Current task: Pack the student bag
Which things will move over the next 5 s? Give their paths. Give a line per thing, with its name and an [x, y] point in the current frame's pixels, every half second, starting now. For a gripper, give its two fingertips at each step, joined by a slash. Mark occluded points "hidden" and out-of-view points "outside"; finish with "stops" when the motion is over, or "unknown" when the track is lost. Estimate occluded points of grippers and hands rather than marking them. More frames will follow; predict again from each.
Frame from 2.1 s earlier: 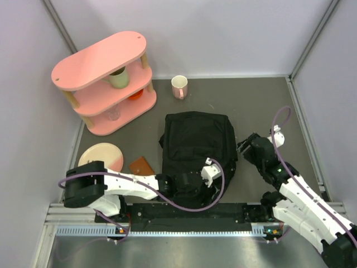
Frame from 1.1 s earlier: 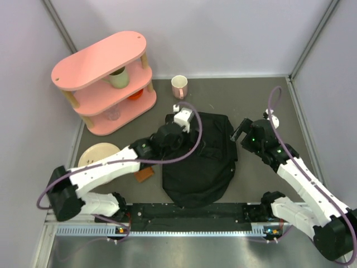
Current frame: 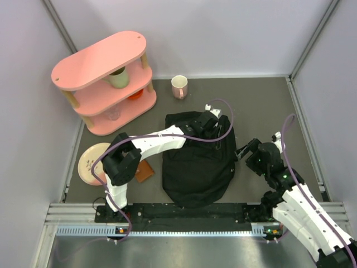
robot's left gripper: [214, 145]/[219, 146] [214, 146]/[214, 146] [209, 145]/[209, 145] [209, 145]/[209, 145] [208, 144]/[208, 144] [209, 143]/[209, 143] [207, 144]/[207, 144] [174, 143]/[174, 143] [149, 146]/[164, 145] [139, 150]/[158, 148] [132, 171]/[150, 165]
robot's right gripper: [237, 151]/[249, 162] [229, 151]/[240, 160] [219, 151]/[224, 155] [226, 144]/[232, 149] [218, 147]/[223, 151] [216, 148]/[219, 150] [218, 150]/[218, 150] [221, 150]/[221, 150] [222, 146]/[232, 153] [220, 143]/[232, 150] [188, 152]/[201, 152]

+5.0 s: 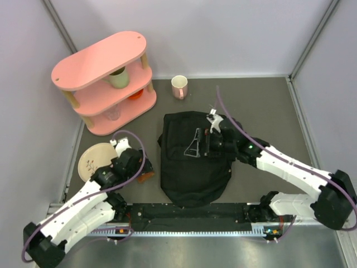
brown leather wallet: [142, 170] [142, 170] [142, 169] [142, 168] [143, 168] [143, 166] [141, 159] [141, 151] [173, 137] [188, 136] [191, 134]
robot's left gripper: [132, 171]/[150, 164] [131, 181]/[146, 170] [135, 180]/[146, 171] [137, 178]/[144, 171] [137, 177]/[143, 171] [138, 176]/[142, 173] [138, 172]/[138, 172] [137, 156]/[137, 156] [166, 142]/[166, 142] [180, 141]/[180, 141] [181, 140]/[181, 140]
robot's right gripper: [185, 153]/[198, 152] [170, 150]/[183, 147] [161, 156]/[169, 155] [150, 158]/[158, 156] [144, 161]/[152, 159] [144, 166]/[152, 164] [145, 165]/[153, 164] [162, 134]/[174, 134] [189, 145]/[198, 147] [188, 143]/[194, 146] [189, 144]/[190, 144]

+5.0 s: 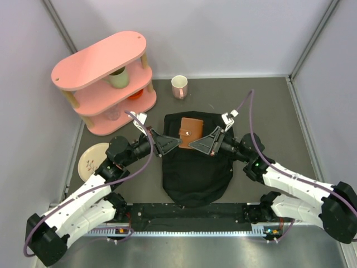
brown leather wallet: [191, 133] [190, 140] [189, 145] [186, 143] [183, 139] [180, 135] [186, 135] [218, 139] [243, 147] [245, 149] [246, 150]
robot's left gripper: [181, 140]/[181, 140] [174, 136]/[182, 139] [184, 133]/[189, 136] [184, 134]/[185, 134] [170, 128]/[170, 128] [173, 128]/[174, 128] [175, 128]/[175, 127] [174, 121]/[186, 122] [182, 134]/[192, 140] [188, 145]/[195, 151] [184, 145]/[191, 150]
robot's right gripper: [190, 144]/[190, 144] [193, 146]/[194, 146] [190, 156]/[190, 156] [188, 152]/[195, 150] [197, 149]/[203, 155] [186, 137]/[189, 142] [184, 139]/[184, 139] [219, 143]/[220, 144] [243, 152]/[243, 152] stops

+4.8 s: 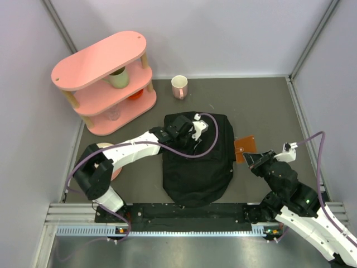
brown leather wallet: [246, 150] [245, 151] [245, 151] [244, 154] [244, 154] [238, 153] [226, 151] [206, 149] [198, 153] [195, 156] [198, 152]
robot's left gripper: [189, 151]/[193, 155] [183, 131]/[190, 136] [187, 143]/[190, 149] [189, 152]/[193, 159] [189, 147]/[192, 150] [189, 145]/[189, 145] [187, 140]/[187, 140] stops
robot's right gripper: [244, 154]/[245, 154] [244, 154]/[244, 154] [243, 155]/[244, 156] [243, 158]/[243, 158] [242, 158]/[243, 158] [242, 158]/[242, 158] [229, 156]/[230, 157] [205, 153]/[205, 153] [200, 157]/[200, 158] [198, 160]/[198, 161] [201, 154]/[201, 154]

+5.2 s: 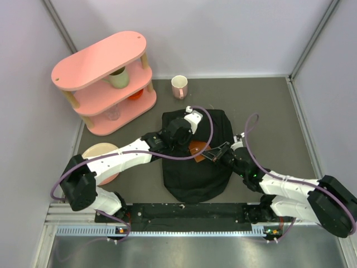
brown leather wallet: [199, 150] [199, 144] hidden hidden hidden [198, 141] [197, 140] [197, 140] [197, 139] hidden hidden
robot's left gripper: [189, 140]/[189, 140] [195, 140]/[195, 140] [196, 139]/[196, 139] [195, 139]/[195, 139] [194, 139]/[194, 139] [194, 140]/[194, 140] [195, 140]/[195, 140] [194, 140]/[194, 140] [194, 141]/[194, 141] [193, 146]/[193, 146] [185, 140]/[195, 145]
robot's right gripper: [202, 152]/[202, 152] [204, 142]/[204, 142] [198, 138]/[198, 138] [195, 140]/[195, 140] [192, 141]/[197, 145] [201, 147]/[201, 147] [197, 140]/[197, 140] [193, 137]/[196, 141] [201, 140]/[208, 146] [214, 145]/[222, 150] [220, 146]/[228, 151]

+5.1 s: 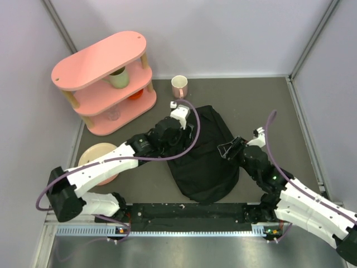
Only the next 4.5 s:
robot's left gripper: [179, 135]/[191, 139] [151, 142]/[168, 140] [154, 152]/[169, 148] [161, 150]/[172, 146] [166, 148]/[170, 146] [169, 147]/[170, 146] stops
robot's right gripper: [220, 146]/[229, 151] [213, 142]/[223, 145] [196, 142]/[204, 142] [185, 146]/[193, 145] [177, 148]/[185, 146] [176, 149]/[183, 147] [177, 150]/[182, 148] [181, 148]/[181, 148] [185, 145]/[185, 145] [186, 144]/[187, 144]

